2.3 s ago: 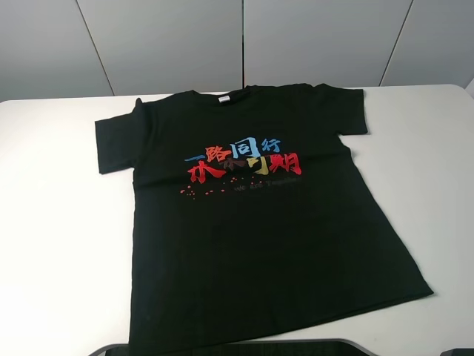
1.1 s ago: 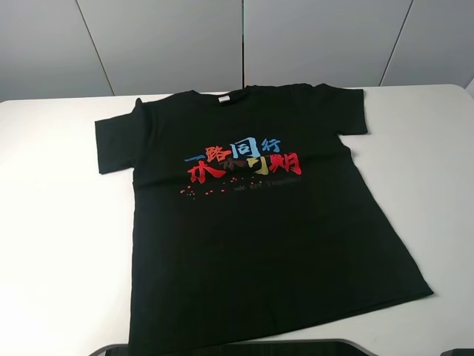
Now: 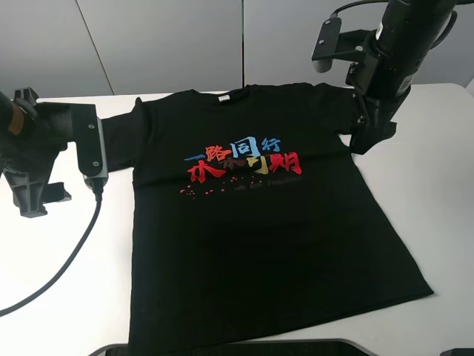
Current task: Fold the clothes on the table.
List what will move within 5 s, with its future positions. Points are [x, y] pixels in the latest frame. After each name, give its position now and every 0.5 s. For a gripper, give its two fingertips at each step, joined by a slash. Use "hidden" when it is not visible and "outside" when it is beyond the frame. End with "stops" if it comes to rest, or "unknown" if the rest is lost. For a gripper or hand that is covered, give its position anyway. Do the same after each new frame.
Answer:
left gripper: [35, 216]/[69, 197] [61, 215]/[91, 197] [85, 212]/[114, 190] [99, 213]/[123, 188] [117, 203]/[136, 182] [118, 208]/[137, 190] [127, 200]/[143, 184] [130, 200]/[146, 185] [131, 203]/[146, 189] [135, 202]/[147, 189] [137, 201]/[146, 191]
right gripper: [356, 153]/[376, 139] [353, 168]/[370, 153] [352, 168]/[367, 154] [346, 164]/[362, 153] [349, 170]/[363, 159] [349, 169]/[363, 159] [348, 168]/[362, 158] [347, 167]/[361, 157] [345, 166]/[359, 156] [342, 166]/[357, 156] [340, 166]/[355, 156]

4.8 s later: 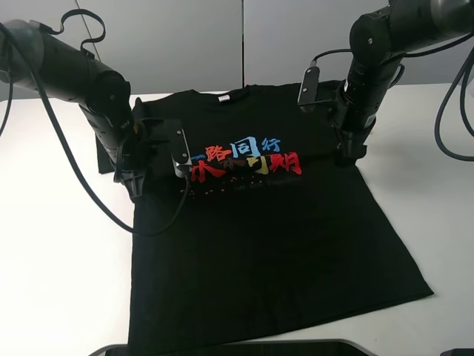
black printed T-shirt: [252, 211] [251, 211] [249, 211] [248, 211] [246, 211] [244, 210] [244, 210] [244, 210] [244, 208] [241, 201] [235, 182]
left gripper: [137, 201]/[147, 189] [137, 201]/[144, 193] [136, 202]/[141, 196] [135, 202]/[139, 198] [134, 202]/[138, 198] [133, 202]/[137, 198] [133, 202]/[137, 198] [133, 202]/[137, 198] [133, 202]/[137, 198] [131, 197]/[134, 193] [121, 165]/[125, 162]
right gripper: [341, 166]/[356, 156] [339, 165]/[354, 155] [337, 164]/[352, 155] [335, 167]/[350, 158] [328, 159]/[343, 151] [342, 164]/[356, 161] [342, 165]/[358, 163] [341, 162]/[359, 165] [338, 159]/[358, 165] [340, 158]/[351, 162] [342, 139]/[347, 141]

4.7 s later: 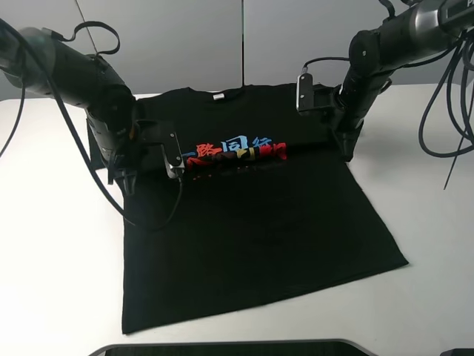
black printed T-shirt: [240, 198] [231, 170] [231, 107] [248, 87] [253, 110] [254, 143] [253, 163] [250, 155] [241, 144] [236, 143] [235, 148]
left gripper: [130, 195]/[133, 191] [114, 142]/[118, 139] [110, 78]/[115, 75] [131, 74]/[136, 71] [123, 111]/[128, 109] [108, 159]/[113, 156] [96, 183]/[100, 180] [114, 156]/[118, 153] [120, 136]/[125, 133] [122, 143]/[127, 140] [134, 156]/[140, 153]
right gripper: [341, 158]/[347, 160] [342, 124]/[347, 126] [361, 52]/[368, 54] [371, 38]/[379, 41] [369, 78]/[376, 80] [364, 131]/[370, 133] [356, 158]/[362, 160] [343, 134]/[349, 136] [331, 128]/[337, 130] [324, 141]/[329, 142] [319, 149]/[325, 150]

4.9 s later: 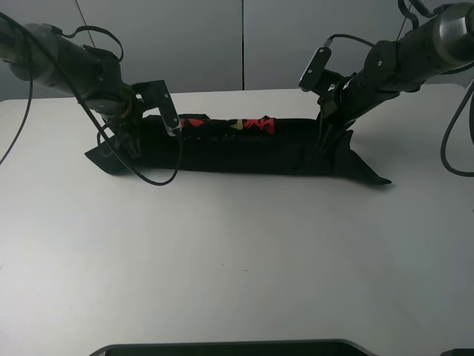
left gripper: [135, 156]/[139, 154] [133, 154]/[142, 149] [131, 152]/[145, 145] [132, 151]/[149, 144] [134, 151]/[153, 145] [133, 148]/[153, 144] [123, 151]/[144, 148] [122, 155]/[143, 152] [125, 155]/[147, 152] [129, 154]/[150, 151] [133, 154]/[154, 151]
right gripper: [319, 150]/[325, 151] [316, 144]/[325, 146] [312, 137]/[324, 140] [312, 132]/[335, 133] [314, 127]/[349, 125] [314, 126]/[359, 122] [312, 141]/[354, 138] [309, 156]/[354, 155] [313, 158]/[349, 158] [319, 157]/[343, 158] [324, 156]/[336, 158]

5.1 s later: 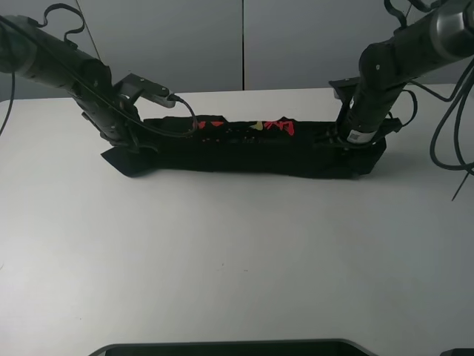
black printed T-shirt: [248, 147] [289, 158] [290, 152] [263, 151] [241, 150] [219, 143] [208, 144] [205, 146] stops
left gripper: [138, 154]/[159, 151] [147, 154]/[161, 146] [147, 144]/[159, 136] [143, 129]/[154, 121] [138, 101]/[147, 95] [131, 72]/[140, 65] [126, 45]/[135, 36] [142, 38]/[150, 26] [160, 41]/[168, 29] [153, 22]/[160, 12] [147, 11]/[153, 1]
right gripper: [331, 156]/[341, 159] [370, 172]/[379, 174] [373, 123]/[381, 125] [308, 115]/[317, 117] [253, 112]/[261, 113] [210, 103]/[218, 105] [183, 113]/[191, 115] [176, 123]/[184, 125] [163, 125]/[189, 131] [171, 103]/[191, 115] [195, 110]/[214, 122]

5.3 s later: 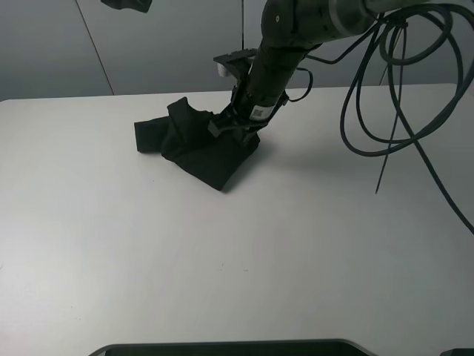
black printed T-shirt: [203, 144] [203, 145] [207, 151] [227, 154] stops
left gripper: [145, 12]/[151, 2] [152, 19]/[158, 8] [164, 55]/[173, 46] [172, 78]/[181, 66] [209, 111]/[217, 102] [223, 125]/[232, 117] [227, 133]/[236, 125] [175, 142]/[183, 135] [179, 119]/[191, 111] [188, 123]/[211, 118] [199, 145]/[224, 142]
right gripper: [214, 135]/[241, 143] [194, 147]/[224, 155] [195, 152]/[225, 160] [223, 148]/[254, 159] [231, 147]/[260, 159] stops

